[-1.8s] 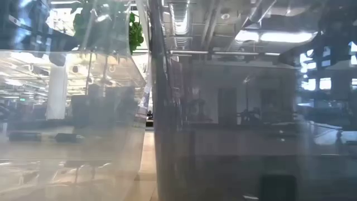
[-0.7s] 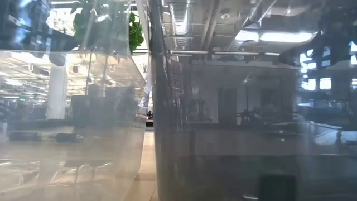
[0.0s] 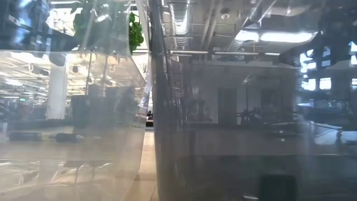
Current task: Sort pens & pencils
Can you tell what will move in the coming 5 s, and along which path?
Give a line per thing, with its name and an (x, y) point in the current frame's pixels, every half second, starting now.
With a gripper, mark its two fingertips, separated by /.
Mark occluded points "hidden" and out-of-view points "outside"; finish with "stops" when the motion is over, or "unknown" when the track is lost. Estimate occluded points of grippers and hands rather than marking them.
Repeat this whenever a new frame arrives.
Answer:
right gripper: (278, 60)/(280, 56) (278, 60)/(280, 56) (278, 60)/(279, 56) (282, 60)/(284, 57) (286, 60)/(289, 57) (290, 61)/(293, 57) (291, 77)/(298, 75) (288, 102)/(302, 100) (286, 115)/(301, 113) (283, 124)/(299, 123) (281, 131)/(298, 130)

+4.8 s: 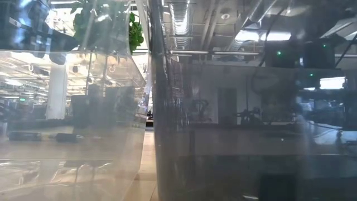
black pen: (282, 134) (282, 134) (282, 134) (282, 134) (282, 134) hidden hidden hidden (283, 51) (280, 48) (276, 45)
right gripper: (281, 130)/(298, 128) (280, 132)/(297, 131) (280, 135)/(295, 133) (283, 135)/(290, 134) (282, 132)/(287, 131) (278, 116)/(284, 115) (270, 92)/(276, 91) (272, 74)/(278, 72) (274, 56)/(280, 53) (274, 52)/(280, 48) (274, 47)/(281, 43)

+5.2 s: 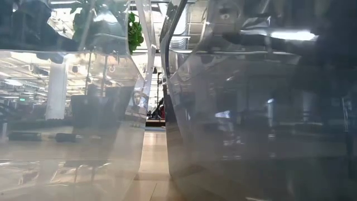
black pen: (274, 44) (298, 164) stops
right gripper: (274, 45)/(281, 41) (282, 58)/(306, 55) (286, 58)/(307, 54) (282, 89)/(303, 86) (284, 107)/(305, 104) (287, 114)/(307, 112) (289, 119)/(307, 117) (291, 124)/(307, 123) (292, 125)/(305, 124) (289, 121)/(301, 119) (286, 117)/(297, 116)

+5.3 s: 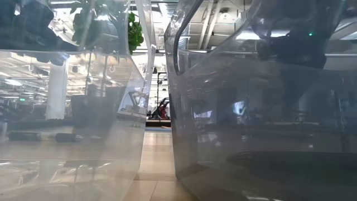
right gripper: (286, 117)/(297, 116) (284, 117)/(296, 116) (266, 114)/(280, 113) (252, 114)/(268, 113) (253, 121)/(265, 119) (254, 127)/(263, 126) (254, 133)/(260, 132) (254, 132)/(259, 130) (250, 117)/(255, 115) (247, 73)/(252, 72) (257, 48)/(263, 46)

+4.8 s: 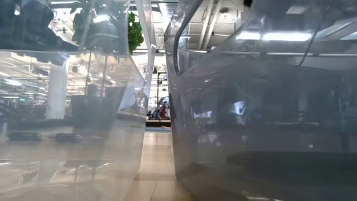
right gripper: (251, 59)/(257, 58) (267, 30)/(272, 28) (277, 26)/(290, 25) (266, 28)/(282, 26) (251, 29)/(269, 27) (206, 56)/(225, 55) (205, 79)/(222, 77) (212, 96)/(228, 94) (215, 102)/(231, 99) (214, 104)/(230, 101) (213, 105)/(229, 103)

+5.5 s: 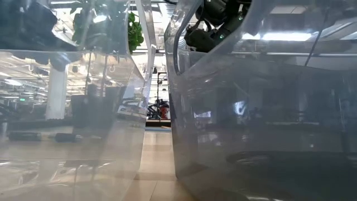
left gripper: (80, 57)/(82, 52) (102, 68)/(106, 64) (120, 82)/(126, 78) (123, 85)/(129, 82) (123, 85)/(129, 82) (123, 85)/(129, 82) (123, 85)/(129, 82) (121, 90)/(127, 87) (116, 102)/(123, 98) (107, 114)/(117, 111) (99, 123)/(113, 120)
right gripper: (212, 107)/(228, 105) (212, 107)/(228, 105) (217, 117)/(232, 115) (221, 130)/(232, 128) (223, 132)/(229, 130) (219, 124)/(225, 122) (207, 116)/(213, 115) (194, 113)/(200, 111) (186, 114)/(192, 112) (182, 116)/(187, 114) (182, 118)/(188, 116)

